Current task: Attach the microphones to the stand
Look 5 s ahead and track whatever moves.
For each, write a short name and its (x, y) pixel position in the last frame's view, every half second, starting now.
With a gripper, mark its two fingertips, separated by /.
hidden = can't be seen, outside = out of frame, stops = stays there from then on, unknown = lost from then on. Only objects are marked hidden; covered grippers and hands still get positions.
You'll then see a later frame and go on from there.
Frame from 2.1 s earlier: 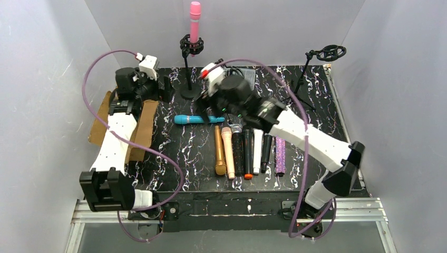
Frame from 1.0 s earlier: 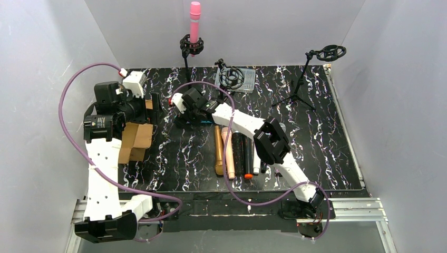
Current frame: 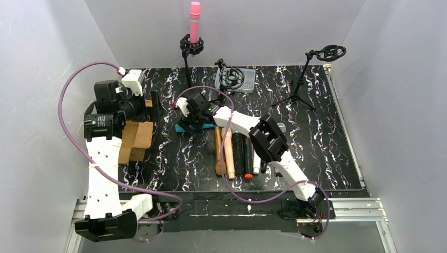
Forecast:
blue microphone: (199, 126) (196, 131) (194, 124) (179, 111) (166, 104) (165, 103) (166, 106) (166, 106) (176, 93) (239, 47) (245, 52)
gold microphone: (219, 151) (219, 164) stops
robot's left gripper: (144, 107)/(165, 112) (143, 109)/(164, 112) (142, 110)/(164, 113) (151, 107)/(171, 116) (168, 115)/(182, 134) (168, 116)/(182, 136) (175, 122)/(178, 126) (173, 120)/(177, 125) (173, 122)/(176, 127) (163, 110)/(179, 124) (161, 111)/(178, 123)
robot's right gripper: (187, 134)/(195, 122) (188, 132)/(191, 125) (186, 122)/(189, 114) (167, 91)/(174, 82) (156, 103)/(164, 95) (157, 100)/(165, 94) (156, 100)/(163, 94) (157, 94)/(170, 82) (154, 114)/(160, 107) (189, 71)/(198, 64) (234, 44)/(245, 41)

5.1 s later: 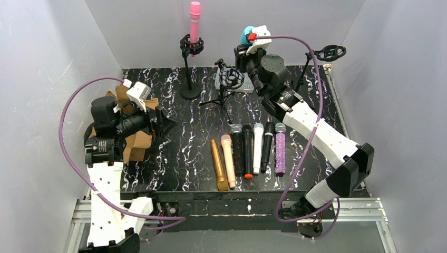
blue microphone: (245, 52) (241, 58) (238, 65) (234, 73) (232, 80) (232, 80) (232, 80) (232, 80) (232, 80) (235, 79) (239, 78)
robot's left gripper: (161, 111)/(178, 123) (161, 112)/(178, 123) (161, 113)/(178, 124) (162, 114)/(178, 125) (162, 114)/(178, 125) (168, 111)/(183, 121) (204, 92)/(213, 100) (214, 82)/(221, 89) (221, 89)/(227, 97) (223, 95)/(229, 103) (230, 93)/(235, 100)
robot's right gripper: (235, 48)/(245, 45) (231, 55)/(241, 52) (228, 60)/(238, 57) (220, 69)/(240, 61) (226, 78)/(247, 68) (244, 99)/(265, 94) (256, 96)/(277, 93) (261, 91)/(281, 89) (263, 89)/(283, 87) (267, 83)/(288, 83) (282, 80)/(305, 84)

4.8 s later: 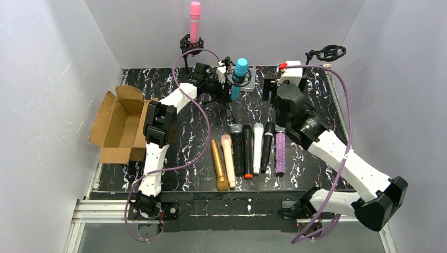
black tripod microphone stand: (228, 89) (230, 88) (228, 91) (225, 94) stops
robot's left gripper: (227, 95)/(232, 101) (229, 92)/(237, 102) (217, 106)/(226, 117) (216, 100)/(226, 110) (203, 105)/(214, 114) (203, 108)/(214, 118) (206, 105)/(217, 116) (202, 110)/(213, 121) (195, 111)/(206, 122) (191, 113)/(203, 123) (190, 113)/(202, 122)
robot's right gripper: (270, 83)/(292, 84) (289, 78)/(312, 84) (305, 66)/(327, 76) (294, 77)/(315, 81) (293, 80)/(312, 82) (301, 84)/(318, 86) (300, 84)/(316, 85) (303, 84)/(307, 85) (303, 86)/(303, 86) (299, 79)/(316, 81) (297, 71)/(311, 72)

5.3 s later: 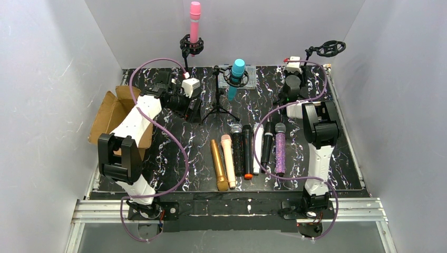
black tripod microphone stand: (307, 74) (292, 71) (282, 88) (232, 114) (205, 125) (196, 130) (187, 134) stops
robot's left gripper: (190, 113)/(202, 122) (189, 113)/(201, 123) (182, 105)/(196, 116) (170, 111)/(187, 123) (161, 115)/(179, 127) (137, 109)/(160, 118) (139, 110)/(162, 119) (140, 111)/(162, 120) (145, 112)/(167, 121) (147, 114)/(168, 124) (148, 116)/(168, 127)
robot's right gripper: (301, 68)/(308, 69) (303, 65)/(305, 65) (285, 65)/(287, 65) (260, 94)/(263, 93) (201, 137)/(203, 135) (171, 130)/(172, 128) (176, 136)/(177, 134) (182, 151)/(190, 135) (199, 156)/(211, 144) (209, 166)/(220, 159) (212, 167)/(223, 161)

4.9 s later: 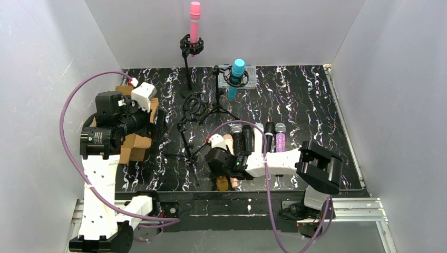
gold microphone: (219, 165) (219, 164) (223, 143) (204, 130) (171, 133) (169, 139) (168, 146) (164, 146) (158, 123) (161, 111) (161, 107)
robot's left gripper: (148, 116)/(168, 127) (151, 115)/(170, 128) (153, 111)/(171, 133) (158, 114)/(171, 136) (162, 128)/(169, 135) (167, 132)/(168, 137) (168, 136)/(167, 138) (165, 134)/(167, 139) (166, 116)/(172, 122) (171, 122)/(176, 128) (166, 117)/(183, 136)
robot's right gripper: (212, 169)/(224, 164) (215, 168)/(223, 165) (218, 146)/(227, 143) (193, 122)/(201, 117) (168, 144)/(174, 137) (171, 154)/(176, 148) (164, 159)/(169, 154) (160, 129)/(171, 114) (179, 120)/(187, 97) (155, 123)/(161, 104) (149, 108)/(153, 98)

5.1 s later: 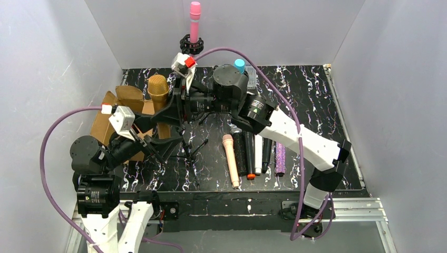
gold microphone: (161, 107) (165, 88) (169, 95) (174, 95) (175, 97) (175, 103) hidden (195, 108) stops
open cardboard box: (124, 126) (124, 126) (124, 126) (124, 126) (124, 126) (124, 126) (124, 126) (124, 126) (120, 124) (115, 122) (112, 122)
robot's left gripper: (167, 117)/(183, 137) (157, 123)/(177, 137) (157, 127)/(177, 139) (158, 129)/(177, 141) (157, 129)/(177, 141) (157, 129)/(177, 140) (154, 128)/(175, 138) (148, 128)/(169, 136) (158, 140)/(177, 147) (156, 134)/(173, 138) (154, 129)/(171, 131)
robot's right gripper: (151, 118)/(154, 109) (155, 96)/(160, 84) (158, 106)/(163, 93) (162, 97)/(168, 84) (167, 100)/(172, 87) (170, 109)/(174, 98) (173, 120)/(185, 94) (225, 119)/(247, 101) (272, 117)/(295, 116) (298, 115)/(318, 122) (307, 125)/(326, 133)

